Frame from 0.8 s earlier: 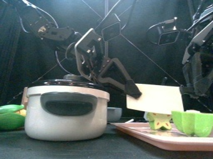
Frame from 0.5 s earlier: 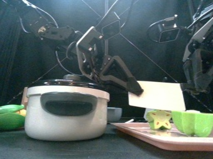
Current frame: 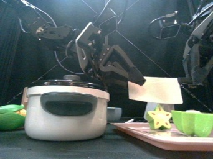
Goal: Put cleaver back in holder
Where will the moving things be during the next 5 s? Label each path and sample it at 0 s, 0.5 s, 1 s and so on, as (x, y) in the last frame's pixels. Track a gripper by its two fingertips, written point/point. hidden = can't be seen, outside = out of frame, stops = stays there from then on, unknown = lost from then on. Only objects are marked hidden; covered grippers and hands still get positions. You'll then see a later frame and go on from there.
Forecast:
white cleaver with black handle: (159, 89) (153, 73) (157, 65) (161, 60) (166, 58) (168, 61) (167, 70) (168, 75) (167, 79) (166, 80) (164, 81)
left gripper: (144, 83)/(140, 86) (134, 62)/(132, 68) (120, 54)/(119, 61) (110, 50)/(109, 58) (107, 49)/(107, 58) (108, 50)/(108, 58) (108, 51)/(108, 60) (108, 54)/(108, 63) (108, 56)/(108, 64) stops
right gripper: (196, 84)/(190, 82) (191, 68)/(186, 67) (186, 56)/(182, 55) (184, 47)/(180, 45) (183, 43)/(179, 41) (180, 45)/(176, 43) (176, 55)/(173, 54) (177, 60)/(173, 59) (175, 64)/(171, 62) (174, 66)/(169, 64) (172, 66)/(167, 64)

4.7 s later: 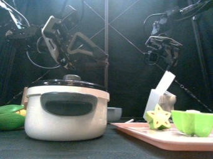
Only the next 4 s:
white cleaver with black handle: (166, 81) (163, 81) (160, 82) (159, 82) (159, 82) (159, 82) (159, 82) (157, 86) (155, 92)
right gripper: (174, 66)/(169, 65) (171, 66)/(165, 64) (169, 65)/(161, 64) (168, 65)/(160, 63) (169, 48)/(165, 47) (167, 51)/(164, 50) (165, 58)/(162, 57) (163, 62)/(161, 61) (162, 65)/(160, 64)

